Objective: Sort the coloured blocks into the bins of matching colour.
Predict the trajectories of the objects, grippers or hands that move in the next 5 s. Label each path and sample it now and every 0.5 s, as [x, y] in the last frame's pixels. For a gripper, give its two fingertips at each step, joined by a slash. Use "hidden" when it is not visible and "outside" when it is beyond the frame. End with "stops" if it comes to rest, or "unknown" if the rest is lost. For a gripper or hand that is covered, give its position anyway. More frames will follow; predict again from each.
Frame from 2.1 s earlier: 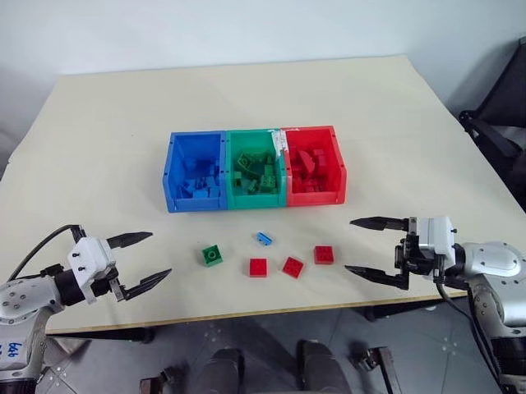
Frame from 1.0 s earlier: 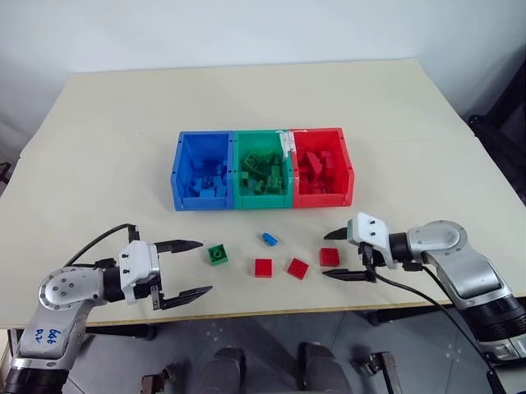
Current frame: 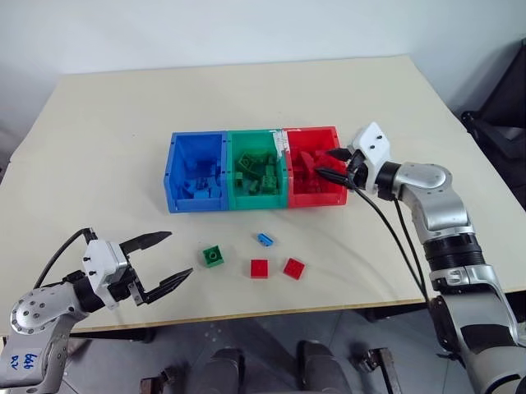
red square block: [327, 163] [330, 188] [310, 185] [321, 187] [321, 187] [319, 187] [317, 186] [317, 185] [323, 186] stops
red square block: [293, 268] [300, 270] [287, 268] [295, 269] [297, 263] [316, 182] [311, 181] [307, 185] [313, 185] stops
left gripper: [172, 233]/[193, 268] [201, 229]/[215, 268] [213, 239]/[221, 280] [197, 258]/[208, 301] [199, 254]/[210, 298] [187, 240]/[207, 277] [181, 237]/[201, 273] [182, 238]/[199, 276] [213, 244]/[223, 283] [255, 247]/[261, 280] [263, 250]/[268, 271]
right gripper: [325, 152]/[315, 169] [370, 206]/[357, 241] [353, 236]/[348, 275] [293, 253]/[285, 290] [295, 254]/[291, 270] [319, 173]/[311, 190] [346, 187]/[336, 213] [365, 209]/[357, 248] [358, 230]/[355, 274] [363, 246]/[359, 292] [358, 238]/[352, 284]

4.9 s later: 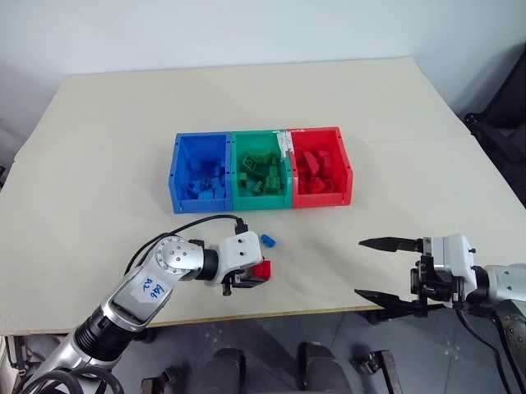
red square block: [261, 269] [259, 226] [252, 149] [310, 153] [305, 170] [299, 171] [305, 171] [304, 171] [304, 171] [302, 171] [299, 171]
small blue block: [268, 240] [270, 240] [267, 240] [271, 240] [269, 240] [265, 240] [270, 240] [269, 240] [270, 240] [266, 240] [244, 223]
left gripper: [265, 259]/[269, 279] [259, 218]/[266, 238] [248, 144]/[263, 156] [307, 142]/[320, 158] [311, 140]/[331, 172] [225, 195]/[239, 230] [204, 209]/[216, 248] [253, 214]/[254, 253] [277, 230]/[272, 257] [273, 236]/[272, 249] [240, 219]/[247, 233]
right gripper: [358, 243]/[354, 290] [355, 218]/[341, 260] [376, 185]/[349, 221] [381, 199]/[354, 231] [385, 201]/[356, 235] [354, 202]/[337, 241] [341, 222]/[333, 264] [359, 237]/[348, 278] [369, 243]/[353, 283] [367, 235]/[350, 275] [354, 221]/[338, 262]

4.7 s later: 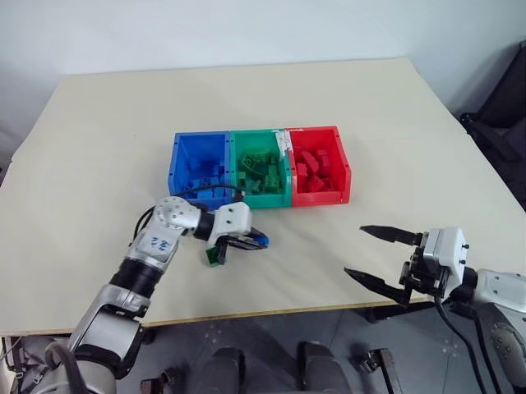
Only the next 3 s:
small blue block: [261, 240] [233, 212] [205, 183] [197, 170] [200, 170] [198, 170] hidden
green square block: [215, 256] [212, 257] [210, 259] [212, 258] [215, 257] [215, 259] [243, 193]
left gripper: [266, 236]/[268, 247] [222, 207]/[233, 224] [178, 179]/[199, 201] [160, 202]/[179, 232] [183, 233]/[196, 269] [214, 248]/[223, 272] [238, 189]/[252, 204]
right gripper: [359, 227]/[344, 268] [350, 217]/[335, 257] [341, 206]/[326, 247] [336, 213]/[327, 255] [334, 229]/[332, 273] [342, 240]/[338, 283] [359, 214]/[340, 248]

